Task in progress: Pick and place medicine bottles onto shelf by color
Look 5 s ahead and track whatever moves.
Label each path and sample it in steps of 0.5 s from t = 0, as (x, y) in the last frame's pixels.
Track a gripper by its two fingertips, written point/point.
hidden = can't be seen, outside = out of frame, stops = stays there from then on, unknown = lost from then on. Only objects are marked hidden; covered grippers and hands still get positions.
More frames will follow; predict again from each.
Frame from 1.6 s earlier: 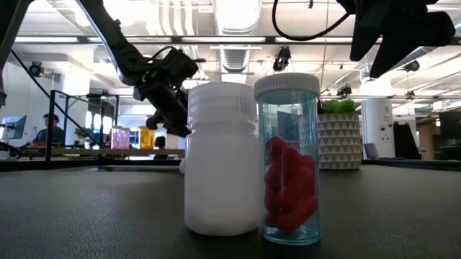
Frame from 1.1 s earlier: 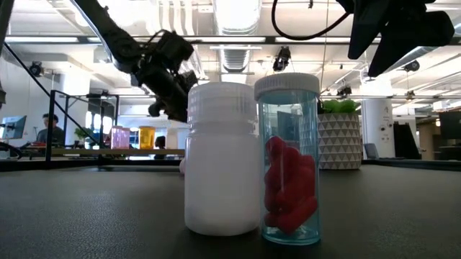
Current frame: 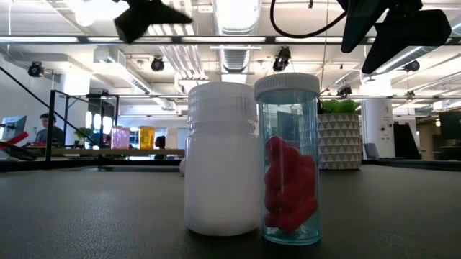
left gripper: (192, 21)/(189, 0) outside outside outside outside outside outside (134, 117)/(141, 119) (134, 121)/(142, 124) (135, 128)/(142, 132) (134, 131)/(145, 135)
right gripper: (344, 52)/(364, 73) (343, 51)/(364, 73) (341, 49)/(363, 72) (340, 48)/(362, 71) (339, 47)/(360, 70) (338, 46)/(358, 69) (338, 45)/(358, 69) (338, 45)/(358, 68) (337, 45)/(358, 68) stops

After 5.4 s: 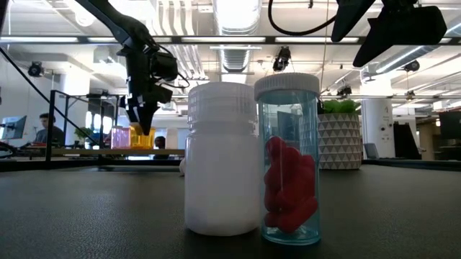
left gripper: (134, 131)/(147, 136) (137, 122)/(148, 124) (139, 103)/(149, 102) (157, 64)/(167, 52) (187, 16)/(187, 10) outside outside outside outside (241, 108)/(264, 99) (250, 120)/(266, 113)
right gripper: (334, 42)/(357, 67) (334, 41)/(356, 66) (333, 41)/(355, 66) (333, 41)/(355, 66) (330, 36)/(352, 63) (305, 30)/(327, 59) (284, 58)/(301, 72) (281, 95)/(296, 101) (303, 79)/(317, 85) (326, 60)/(341, 65) (328, 59)/(342, 64)

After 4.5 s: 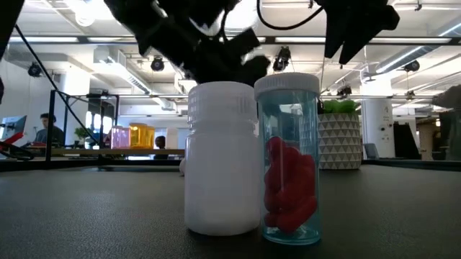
white medicine bottle: hidden hidden hidden hidden (182, 107) (170, 130) (169, 133) (169, 135) stops
left gripper: (241, 108)/(264, 99) (251, 121)/(267, 114) (261, 134)/(269, 129) (225, 103)/(235, 99) (172, 101)/(187, 99) (162, 126)/(177, 125) (161, 129)/(175, 129) (159, 132)/(173, 133) (159, 130)/(173, 131) (160, 122)/(176, 120) (161, 113)/(179, 109)
right gripper: (328, 58)/(342, 64) (328, 59)/(342, 64) (328, 59)/(342, 65) (329, 60)/(344, 66) (333, 62)/(347, 66) (333, 62)/(347, 66) (333, 62)/(347, 66) (333, 62)/(347, 66) (334, 56)/(347, 62) (337, 41)/(349, 51) (339, 26)/(352, 41)

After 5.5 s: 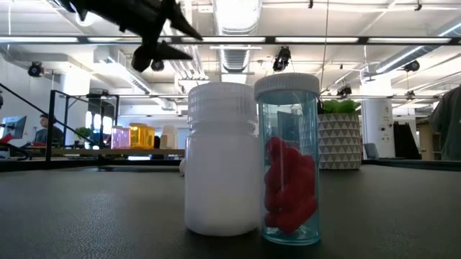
amber pill bottle: hidden hidden hidden hidden hidden hidden hidden hidden hidden (311, 127) (282, 140)
left gripper: (193, 58)/(202, 40) (199, 24)/(193, 0) (199, 17)/(193, 0) (199, 11)/(193, 0) (199, 11)/(193, 0) (199, 11)/(193, 0) (199, 9)/(193, 0) (200, 6)/(193, 0) outside outside outside
right gripper: outside outside outside outside outside outside outside outside outside (305, 110)/(320, 109) (275, 124)/(291, 125)

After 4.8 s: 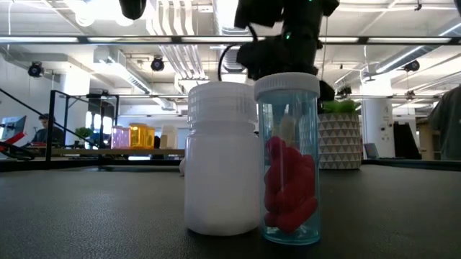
amber pill bottle: (286, 135) (276, 147) hidden hidden hidden hidden hidden hidden hidden hidden (165, 104)
left gripper: outside outside outside (186, 21)/(188, 9) (220, 61)/(227, 46) (232, 109)/(248, 99) (246, 131)/(261, 123) (255, 138)/(265, 132) (256, 138)/(264, 133) (229, 112)/(239, 107) (164, 95)/(181, 92)
right gripper: (279, 119)/(294, 119) (269, 132)/(285, 134) (257, 115)/(278, 119) (264, 78)/(285, 89) (319, 21)/(332, 45) (365, 20)/(370, 43) (379, 26)/(380, 48) (382, 29)/(380, 51) (382, 29)/(380, 51) (382, 29)/(380, 51) (376, 32)/(377, 51)

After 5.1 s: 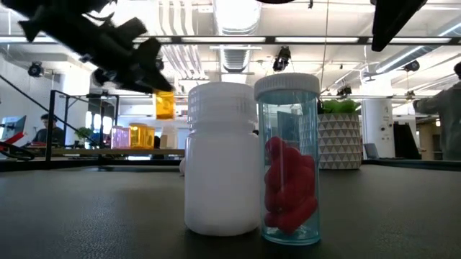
amber pill bottle: (165, 104) (146, 121) (133, 134) (129, 135) stops
left gripper: (155, 94)/(172, 90) (137, 111)/(154, 110) (124, 124)/(142, 124) (120, 127)/(138, 127) (117, 128)/(137, 129) (119, 123)/(139, 122) (133, 93)/(151, 87) (167, 42)/(164, 19) (124, 53)/(124, 34) outside outside
right gripper: (375, 32)/(376, 51) (361, 32)/(366, 52) (350, 33)/(358, 52) (341, 35)/(352, 54) (339, 36)/(351, 55) (337, 36)/(349, 55) (335, 34)/(348, 55) (334, 33)/(347, 54) (328, 28)/(343, 52) (319, 17)/(331, 45) (310, 5)/(316, 36)

